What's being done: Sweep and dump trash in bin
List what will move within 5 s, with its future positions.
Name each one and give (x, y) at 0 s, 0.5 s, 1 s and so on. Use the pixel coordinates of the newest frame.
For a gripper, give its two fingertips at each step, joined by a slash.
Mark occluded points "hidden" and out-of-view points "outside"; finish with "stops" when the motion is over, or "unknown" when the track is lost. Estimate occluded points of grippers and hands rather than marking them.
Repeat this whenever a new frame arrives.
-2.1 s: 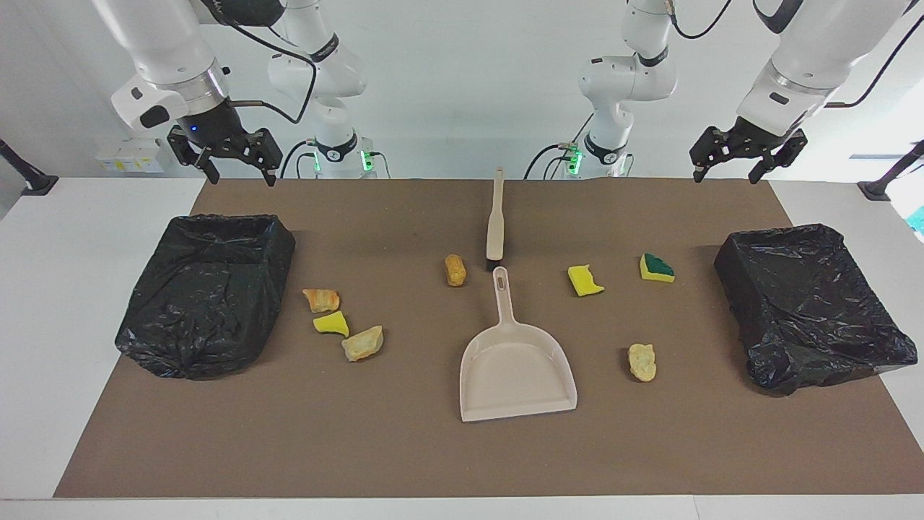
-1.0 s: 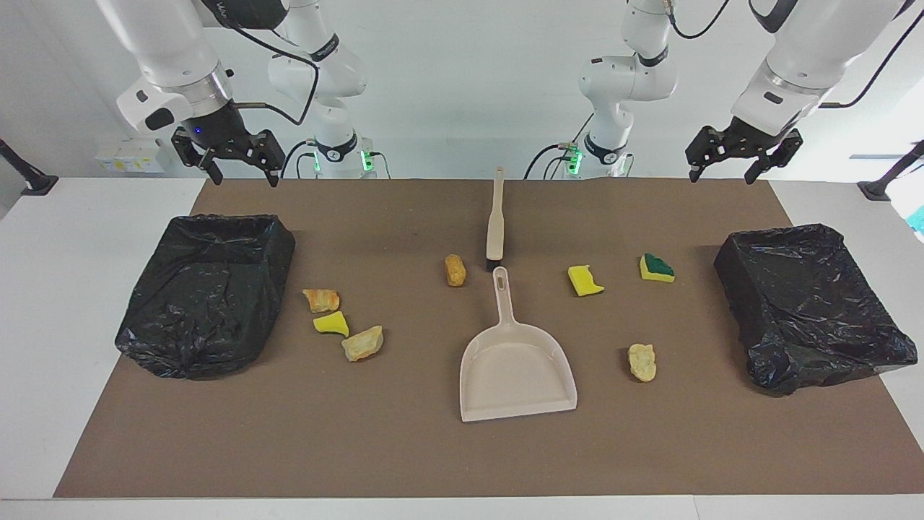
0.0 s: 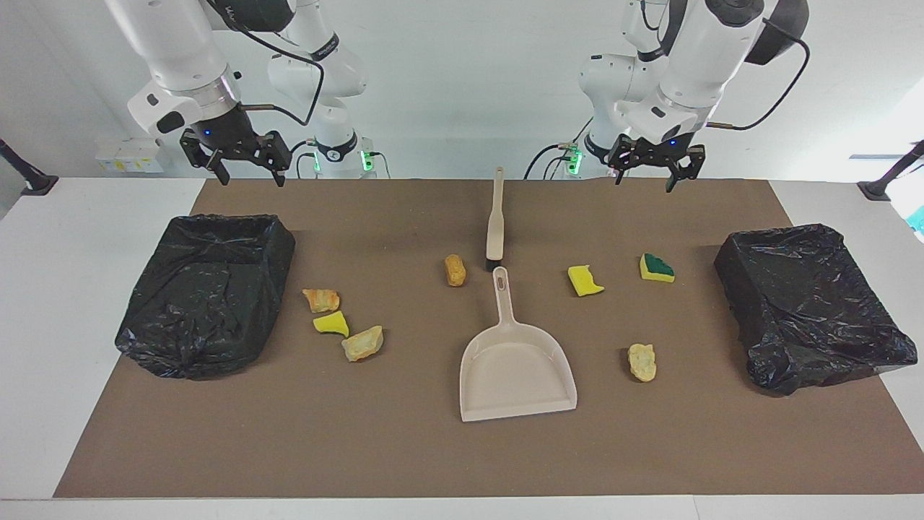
beige hand brush: (495, 225) (495, 225) (495, 225) (495, 225) (495, 225) (495, 225) hidden (551, 221) (603, 233) (656, 238) (684, 233)
robot's left gripper: (623, 182)/(670, 188) (565, 191)/(608, 197) (523, 183)/(562, 190) (491, 180)/(526, 186) (481, 190)/(514, 194) (495, 194)/(504, 195) (508, 186)/(518, 186) (539, 182)/(548, 181) (582, 195)/(592, 192) (627, 202)/(636, 198) (651, 203)/(659, 198)
robot's right gripper: (228, 182)/(279, 183) (250, 184)/(301, 183) (295, 212)/(344, 208) (358, 244)/(405, 239) (406, 261)/(451, 257) (457, 288)/(498, 284) (484, 297)/(519, 293) (494, 299)/(508, 297) stops

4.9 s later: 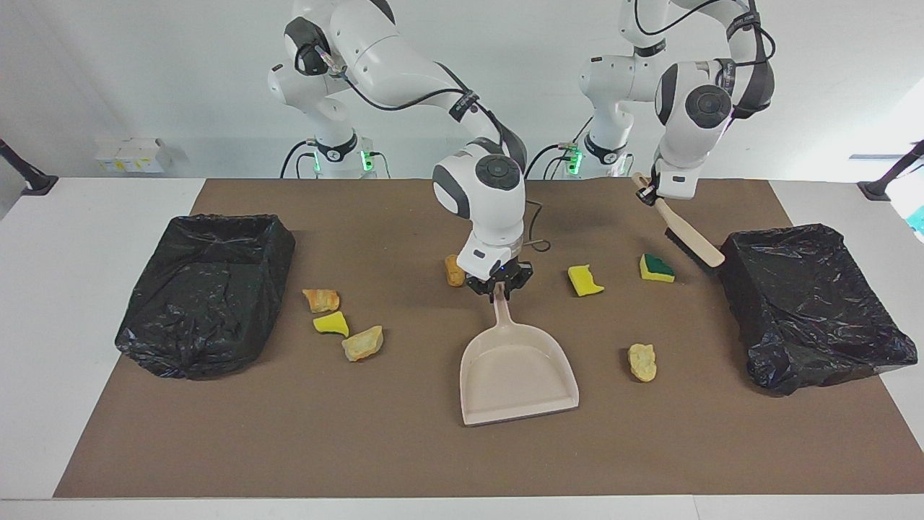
beige dustpan: (517, 367) (524, 360) (509, 323) (494, 293) (481, 278) (484, 277) (491, 276) (497, 277) stops
beige hand brush: (686, 233) (677, 235) (651, 241) (622, 249) (630, 264) (662, 292) (684, 325) (688, 351) (681, 357) (665, 339) (641, 313)
green and yellow sponge: (657, 269) (657, 269) (644, 269) (610, 273) (606, 281) (609, 290) stops
pale bread piece: (642, 363) (642, 363) (642, 363) (642, 363) (642, 363) (642, 363) (642, 363) (642, 363) (641, 361) (631, 348) (608, 318)
robot's left gripper: (650, 203)/(659, 198) (645, 205)/(653, 200) (628, 206)/(637, 202) (604, 209)/(614, 207) (611, 223)/(621, 222) (653, 245)/(663, 245) (686, 280)/(698, 283) (704, 307)/(716, 311) (700, 316)/(712, 321) (693, 303)/(703, 310) (670, 272)/(679, 279)
robot's right gripper: (492, 301)/(505, 299) (486, 296)/(499, 292) (454, 271)/(464, 263) (438, 256)/(444, 246) (424, 264)/(426, 252) (428, 265)/(429, 253) (433, 270)/(433, 259) (438, 271)/(438, 260) stops

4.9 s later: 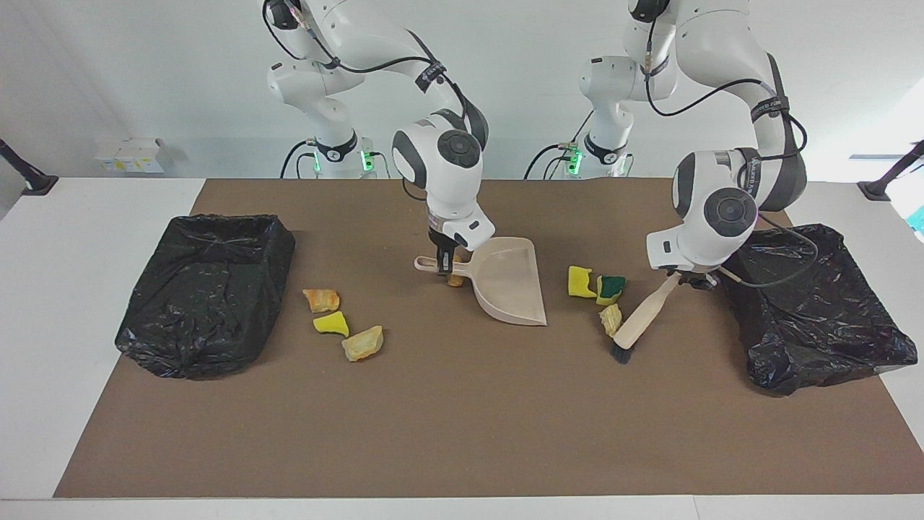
beige dustpan: (501, 279) (501, 279) (501, 279) (501, 279) (501, 279) (501, 279) (501, 279) (501, 279) (498, 279) (454, 276) (386, 277)
beige hand brush: (644, 315) (618, 298) (597, 286) (623, 281) (642, 277) (617, 267) (573, 261) (541, 254) (544, 254) (563, 234) (549, 213)
yellow sponge chunk: (580, 282) (568, 276) (551, 269) (550, 269) (550, 269) (550, 269) (526, 260) (503, 260) (498, 260) (459, 254) (394, 251)
green and yellow sponge: (609, 290) (604, 283) (585, 273) (587, 274) (588, 274) (585, 274) (550, 274) (519, 272) (512, 274) (474, 272) (410, 272)
pale bread piece: (611, 321) (591, 302) (570, 294) (569, 294) (569, 295) (568, 295) (555, 294) (519, 294) (512, 298) (468, 296) (402, 299)
robot's left gripper: (673, 275)/(682, 282) (641, 253)/(651, 259) (613, 240)/(623, 245) (622, 233)/(633, 235) (628, 237)/(638, 235) (596, 230)/(605, 228) (555, 228)/(564, 227) (524, 218)/(533, 218) (530, 216)/(539, 215) (545, 195)/(554, 194) (532, 177)/(542, 176)
robot's right gripper: (442, 275)/(442, 264) (442, 275)/(442, 264) (442, 275)/(442, 264) (442, 275)/(442, 264) (442, 275)/(442, 264) (442, 275)/(442, 264) (442, 275)/(442, 264) (442, 275)/(442, 264) (439, 275)/(439, 264) (389, 264)/(391, 252) (309, 264)/(313, 251)

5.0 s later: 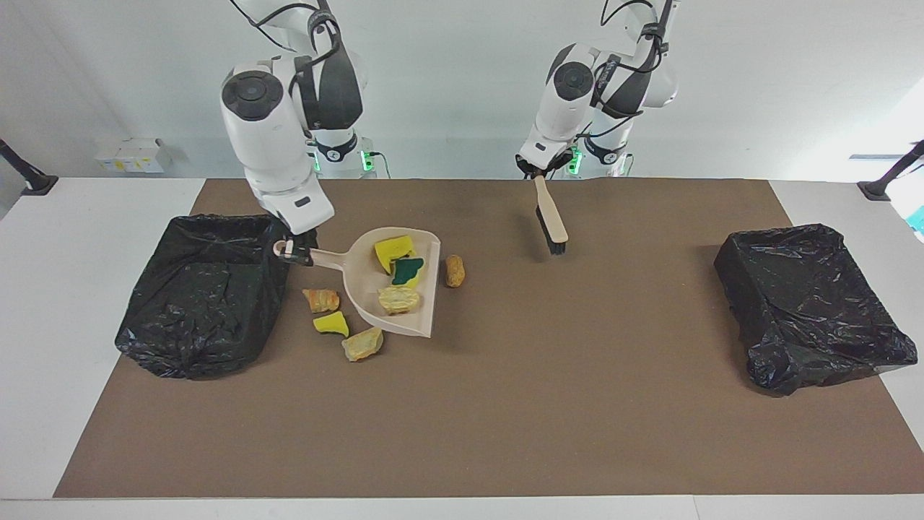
beige dustpan: (384, 277) (306, 273) (230, 265) (165, 257) (136, 250) (123, 246) (116, 245) (135, 253) (185, 259) (251, 271) (318, 289)
beige hand brush: (549, 212) (528, 205) stops
yellow sponge chunk: (393, 251) (317, 245) (245, 240) (190, 235) (173, 234) (164, 235) (174, 249) (193, 261) hidden (201, 264) (201, 264)
green and yellow sponge: (409, 272) (329, 268) (254, 263) (194, 261) (172, 263) (185, 290) (188, 301) (186, 302) hidden (186, 302) (186, 302)
pale bread piece: (400, 299) (318, 295) (240, 289) (189, 286) (211, 294) (226, 303) (231, 306) (231, 306) (231, 306) hidden (231, 306)
robot's left gripper: (532, 177)/(541, 176) (513, 173)/(522, 173) (511, 170)/(520, 170) (511, 173)/(522, 172) (508, 199)/(541, 196) (559, 230)/(599, 229) (633, 186)/(681, 188) (664, 162)/(716, 164) (679, 174)/(734, 177) stops
robot's right gripper: (307, 264)/(311, 251) (222, 260)/(227, 246) (141, 245)/(148, 232) (69, 225)/(78, 212) (50, 199)/(62, 187) (32, 185)/(47, 173) (31, 178)/(45, 167) (71, 195)/(83, 184) (102, 194)/(117, 184) (193, 205)/(208, 197) (279, 212)/(295, 207)

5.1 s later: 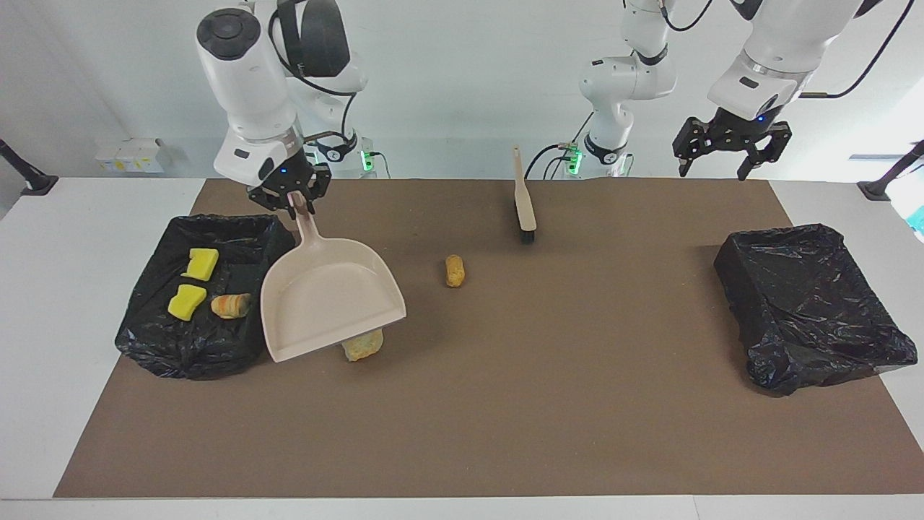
beige dustpan: (329, 292) (414, 320) (487, 337) (524, 357) stops
robot's left gripper: (686, 173)/(740, 176) (691, 173)/(745, 175) (694, 174)/(748, 175) (693, 173)/(747, 175) (690, 173)/(743, 174) (680, 176)/(734, 178) (617, 222)/(667, 226) (549, 253)/(594, 258) (510, 286)/(552, 289) (505, 294)/(545, 295) (502, 298)/(530, 298)
robot's right gripper: (296, 217)/(312, 212) (388, 247)/(403, 244) (466, 262)/(480, 261) (507, 290)/(521, 289) (501, 275)/(542, 271) (507, 222)/(546, 220) (504, 186)/(539, 185) (497, 175)/(530, 175) (500, 169)/(530, 169) (511, 173)/(521, 173) (504, 177)/(514, 177)

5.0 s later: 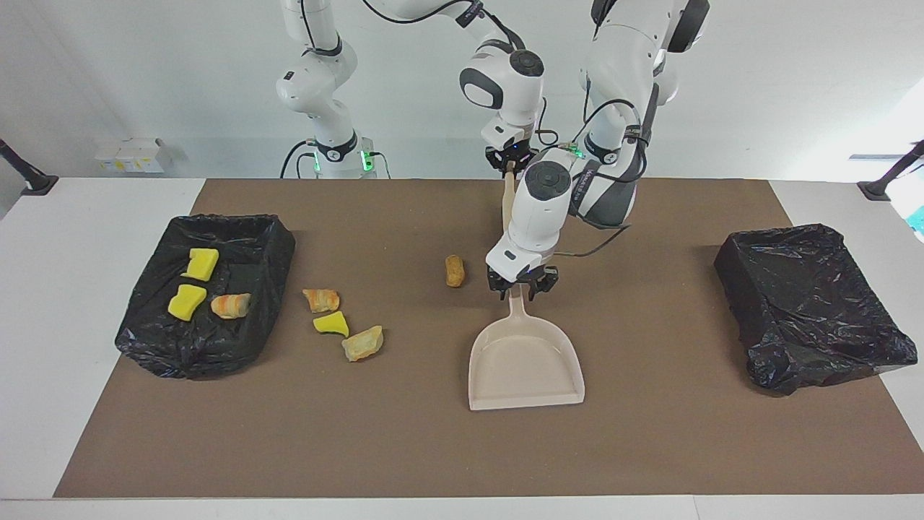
beige dustpan: (524, 357) (519, 352) (521, 326) (531, 315) (536, 308) (535, 291) (523, 265) (514, 256) stops
beige hand brush: (510, 202) (467, 215) (405, 246) (331, 284) (299, 308) (329, 316) (394, 304) (448, 282) (491, 251) (424, 262) (336, 281)
brown nugget: (455, 270) (455, 270) (455, 270) (455, 270) (455, 270) (455, 270) (456, 270) (463, 262) (483, 238) stops
small yellow sponge piece: (332, 324) (332, 324) (332, 324) (332, 324) (333, 324) (352, 320) (416, 303) (470, 284) (514, 254) stops
pale bread wedge: (364, 342) (364, 342) (364, 342) (364, 342) (364, 342) (375, 339) (428, 324) (484, 302) (526, 270) stops
robot's left gripper: (503, 298)/(530, 298) (511, 293)/(524, 294) (540, 264)/(552, 269) (568, 258)/(579, 266) (582, 261)/(592, 270) (585, 252)/(593, 262) (574, 229)/(580, 238) (561, 222)/(567, 231) stops
robot's right gripper: (504, 177)/(513, 177) (473, 172)/(483, 174) (415, 201)/(426, 204) (330, 239)/(341, 241) (286, 264)/(298, 264) (310, 273)/(321, 273) (370, 264)/(381, 261) (422, 246)/(432, 243) (462, 219)/(471, 214) (403, 220)/(414, 216) (317, 236)/(330, 235)

